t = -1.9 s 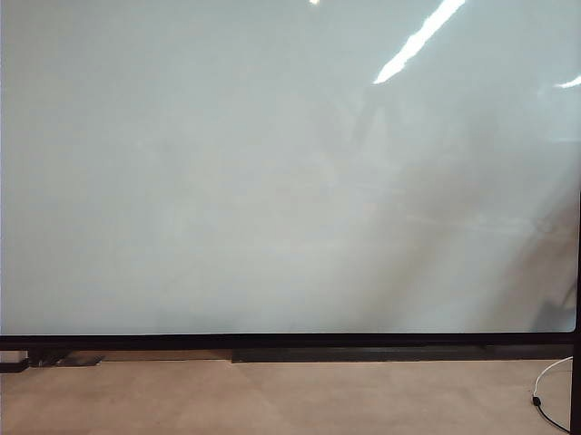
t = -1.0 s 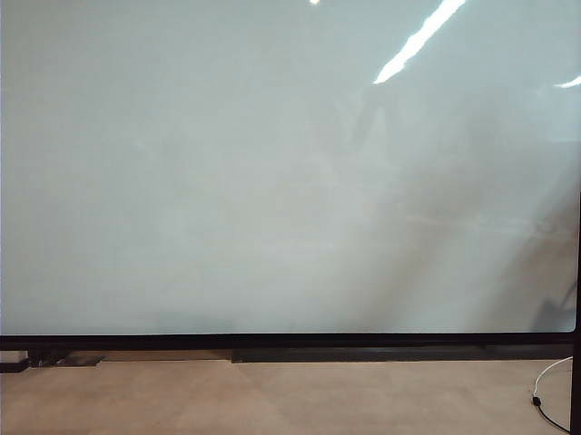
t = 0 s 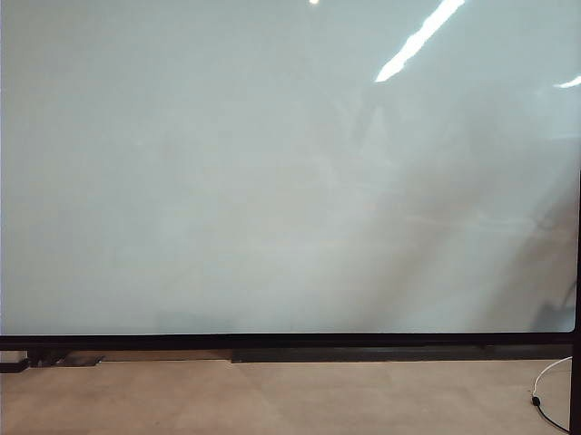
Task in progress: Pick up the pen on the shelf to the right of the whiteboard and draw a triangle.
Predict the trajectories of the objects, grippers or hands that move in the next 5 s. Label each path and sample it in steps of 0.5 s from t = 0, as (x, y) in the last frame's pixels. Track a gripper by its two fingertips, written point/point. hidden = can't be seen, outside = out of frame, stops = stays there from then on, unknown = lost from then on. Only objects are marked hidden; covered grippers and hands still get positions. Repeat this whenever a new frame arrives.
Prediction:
white marker pen: hidden hidden hidden hidden (378, 60) (320, 41) (314, 29) (322, 33) (321, 21) (315, 31) (305, 53)
robot's right gripper: outside outside outside (579, 12)/outside (399, 43)/(405, 44) (329, 26)/(335, 27) (324, 17)/(330, 18) (335, 23)/(341, 23) (332, 12)/(337, 12) (326, 19)/(331, 19) (318, 48)/(323, 48)

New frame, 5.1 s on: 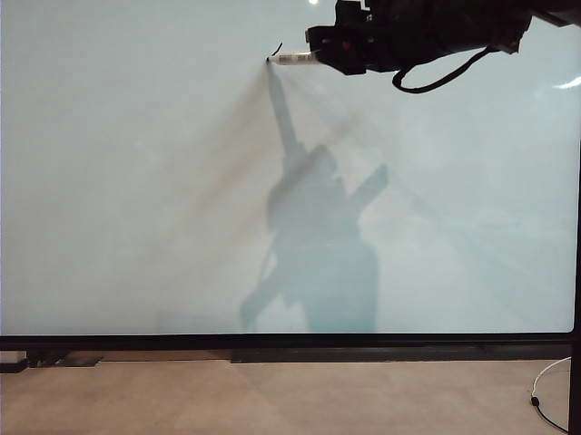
white marker pen: (302, 58) (289, 82) (271, 115) (255, 138) (234, 168) (227, 178) (224, 191) (224, 197) (227, 203) (241, 207) (260, 209)
robot's right gripper: (315, 53)/(320, 53) (302, 81)/(307, 81) (285, 114)/(290, 114) (268, 136)/(273, 136) (245, 167)/(250, 167) (239, 179)/(244, 179) (237, 193)/(242, 192) (233, 199)/(238, 199) (235, 203)/(240, 203) (251, 211)/(256, 210) (273, 211)/(278, 210)

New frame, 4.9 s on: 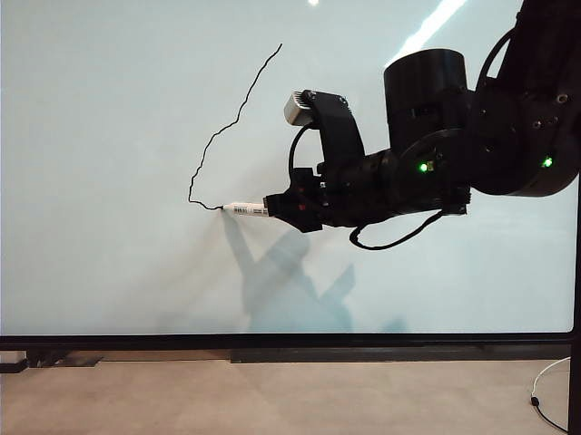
white marker pen: (257, 209) (277, 208) (294, 208) (320, 205) (346, 203) (380, 205) (417, 209) (442, 210) (451, 207) (458, 200) (389, 97)
robot's right gripper: (272, 211)/(277, 210) (291, 208)/(296, 208) (312, 210)/(317, 210) (324, 207)/(329, 206) (367, 202)/(371, 201) (402, 206)/(407, 205) (433, 211)/(438, 210) (465, 212)/(470, 211) (479, 213)/(484, 212) (475, 203)/(481, 202) (406, 102)/(411, 102)

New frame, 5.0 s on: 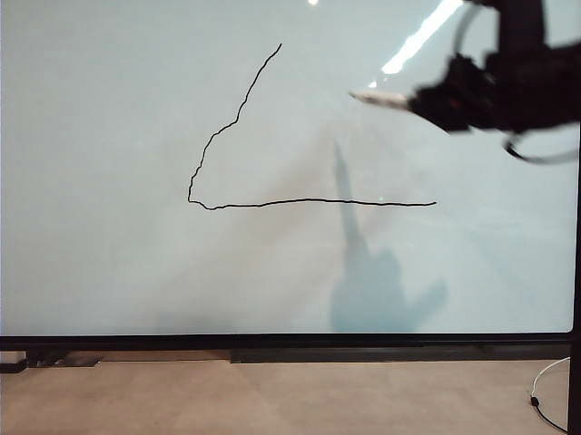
white marker pen: (392, 101) (333, 41) (321, 52) (320, 44) (319, 46) (325, 52) (335, 58) (347, 67) (355, 74) (363, 88) (375, 101)
robot's right gripper: (413, 108)/(418, 108) (347, 41)/(352, 41) (334, 51)/(339, 51) (333, 41)/(338, 41) (334, 47)/(339, 47) (341, 57)/(346, 56) (352, 66)/(357, 66) (364, 77)/(369, 76) (372, 85)/(377, 84) (379, 99)/(383, 98) (393, 113)/(398, 112)

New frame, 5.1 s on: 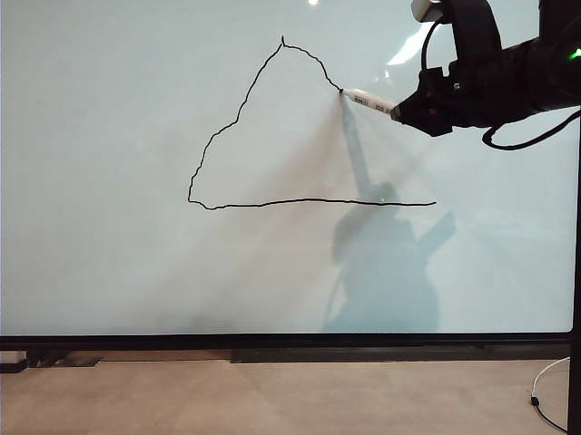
white marker pen: (378, 104) (386, 107) (400, 118) (420, 135) (444, 152) (466, 176) (479, 200) (503, 203) (533, 172) (576, 127) hidden
robot's right gripper: (395, 115)/(400, 114) (404, 118)/(408, 117) (413, 131)/(418, 129) (438, 145)/(443, 144) (457, 164)/(462, 163) (473, 171)/(478, 170) (477, 213)/(482, 212) (510, 222)/(515, 220) (571, 170)/(577, 170) outside outside

